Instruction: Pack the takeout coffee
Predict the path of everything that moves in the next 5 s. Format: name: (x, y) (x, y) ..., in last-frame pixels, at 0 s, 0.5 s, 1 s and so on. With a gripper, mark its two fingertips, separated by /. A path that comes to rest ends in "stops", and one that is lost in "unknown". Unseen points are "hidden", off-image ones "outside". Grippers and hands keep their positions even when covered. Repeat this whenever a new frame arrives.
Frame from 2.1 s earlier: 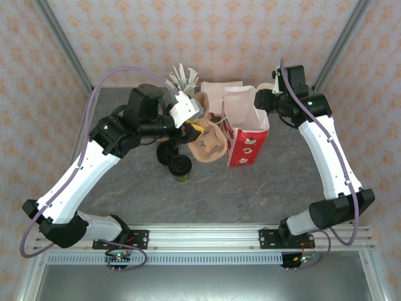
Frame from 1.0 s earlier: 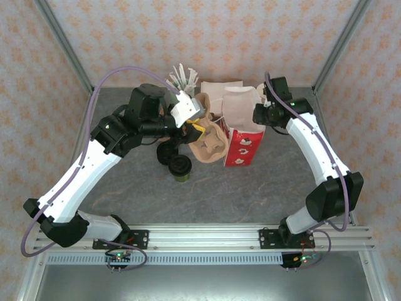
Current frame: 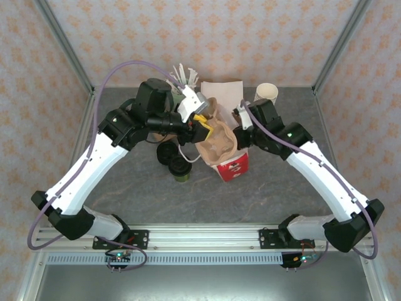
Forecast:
red and white paper bag: (226, 144) (225, 145) (223, 148) (220, 155) (219, 157) (219, 156) (219, 155) (218, 154) (218, 154) (219, 154) (222, 154)
brown pulp cup carrier: (215, 134) (216, 140) (217, 146) (215, 147) (212, 149) (211, 149) (210, 147) (210, 145) (209, 144) (209, 142) (214, 144)
robot's left gripper: (209, 124)/(212, 130) (210, 136)/(214, 140) (212, 142)/(215, 146) (210, 139)/(213, 143) (207, 140)/(210, 144) (206, 142)/(210, 147) (207, 142)/(212, 145) (207, 137)/(211, 141) (204, 135)/(209, 139) (204, 134)/(209, 137) (208, 136)/(213, 141)
robot's right gripper: (236, 133)/(237, 133) (237, 138)/(238, 138) (236, 139)/(236, 139) (231, 147)/(232, 147) (231, 149)/(232, 149) (231, 148)/(232, 148) (230, 147)/(230, 147) (231, 145)/(232, 145) (229, 146)/(230, 146) (229, 147)/(230, 147) (234, 145)/(234, 145)

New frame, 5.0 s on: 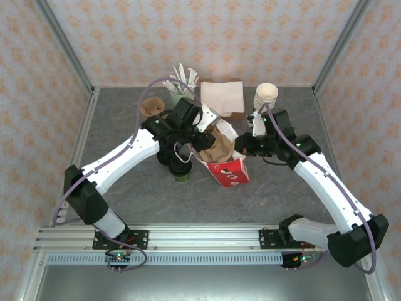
brown pulp cup carrier: (214, 144) (221, 148) (223, 149) (221, 150) stops
robot's left gripper: (208, 136)/(213, 141) (216, 143)/(220, 148) (223, 144)/(227, 150) (222, 143)/(225, 150) (217, 147)/(220, 154) (218, 148)/(220, 155) (217, 150)/(219, 157) stops
robot's right gripper: (234, 145)/(234, 145) (243, 142)/(243, 142) (242, 143)/(243, 143) (241, 143)/(242, 143) (234, 146)/(235, 146) (234, 148)/(235, 148) (238, 146)/(239, 146) (240, 148)/(241, 148) (243, 148)/(244, 148) (245, 146)/(245, 146) (242, 145)/(242, 145)

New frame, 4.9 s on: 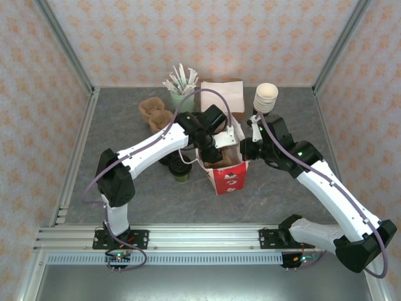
red and white paper bag: (223, 156) (224, 156) (225, 156) (225, 156) (222, 154) (217, 153) (228, 147) stops
brown pulp cup carrier: (219, 152) (221, 154) (222, 156) (222, 157) (221, 154) (207, 156) (224, 150) stops
robot's left gripper: (216, 152)/(218, 158) (219, 153)/(221, 159) (219, 154)/(221, 161) (220, 155)/(223, 167) (215, 149)/(221, 170) (215, 137)/(221, 160) (223, 134)/(234, 154) (211, 114)/(227, 134) (174, 101)/(198, 112) (158, 103)/(183, 105) (151, 118)/(176, 118)
robot's right gripper: (242, 145)/(243, 145) (243, 145)/(243, 145) (243, 145)/(243, 145) (242, 144)/(243, 144) (241, 142)/(242, 142) (244, 141)/(245, 141) (245, 139)/(245, 139) (244, 139)/(245, 139) (245, 134)/(260, 139) (245, 101)/(262, 108) (237, 116)/(252, 119)

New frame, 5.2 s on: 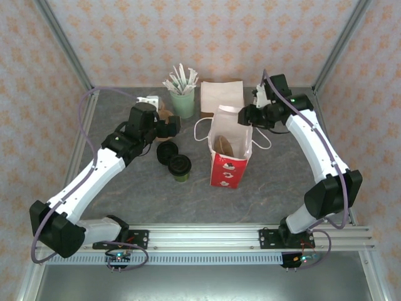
red and white paper bag: (230, 145) (229, 144) (227, 144) (226, 143) (225, 144) (224, 146) (224, 146) (223, 149) (224, 150) (227, 148) (228, 150)
brown pulp cup carrier: (223, 150) (226, 149) (229, 148) (231, 147) (229, 149) (227, 152) (225, 152) (223, 155) stops
robot's left gripper: (150, 119)/(175, 119) (146, 120)/(171, 120) (149, 119)/(172, 121) (210, 108)/(228, 118) (222, 141)/(234, 145) (221, 151)/(231, 155) (221, 153)/(231, 157) (214, 155)/(227, 159) (214, 158)/(229, 162) (220, 160)/(226, 162) (224, 156)/(226, 156)
robot's right gripper: (240, 121)/(251, 123) (250, 119)/(250, 119) (251, 120)/(252, 120) (244, 118)/(245, 118) (243, 121)/(244, 121) (243, 123)/(244, 123) (243, 125)/(243, 125) (243, 127)/(244, 128) (246, 127)/(246, 127) (247, 127)/(248, 127) (248, 132)/(249, 132)

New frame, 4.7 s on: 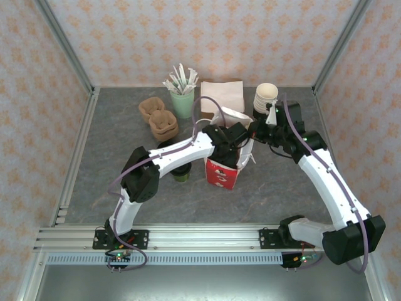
red and white paper bag: (228, 148) (228, 152) (228, 155) (228, 157) (227, 157) (226, 157) (226, 154) (226, 151) (226, 148) (226, 147) (225, 143)
brown pulp cup carrier: (225, 156) (226, 158) (226, 161) (227, 162) (224, 163) (223, 164) (224, 160) (225, 156) (226, 153) (226, 151) (226, 148)
robot's left gripper: (222, 160)/(225, 161) (225, 154)/(226, 154) (222, 153)/(231, 156) (228, 144)/(234, 146) (224, 152)/(228, 153) (218, 154)/(228, 158) (228, 154)/(237, 158) (227, 150)/(240, 154) (219, 133)/(233, 137) (214, 137)/(224, 140) (206, 118)/(220, 121)
robot's right gripper: (248, 129)/(249, 129) (248, 133)/(249, 133) (249, 134)/(250, 135) (249, 136)/(250, 136) (246, 138)/(247, 138) (246, 136)/(247, 136) (249, 135)/(250, 135) (246, 128)/(247, 128) (248, 124)/(248, 124) stops

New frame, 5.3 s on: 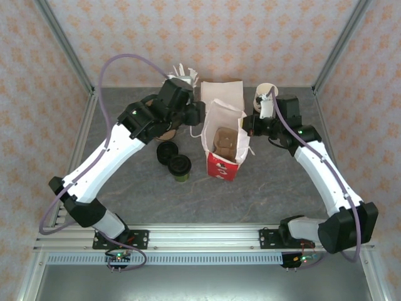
robot's left gripper: (183, 107)/(200, 108) (155, 150)/(175, 149) (163, 162)/(186, 164) (165, 162)/(187, 164) (170, 160)/(189, 162) (171, 161)/(191, 163) (170, 161)/(192, 163) (170, 164)/(191, 166) (171, 164)/(190, 166) (172, 164)/(189, 167) (170, 166)/(185, 168)

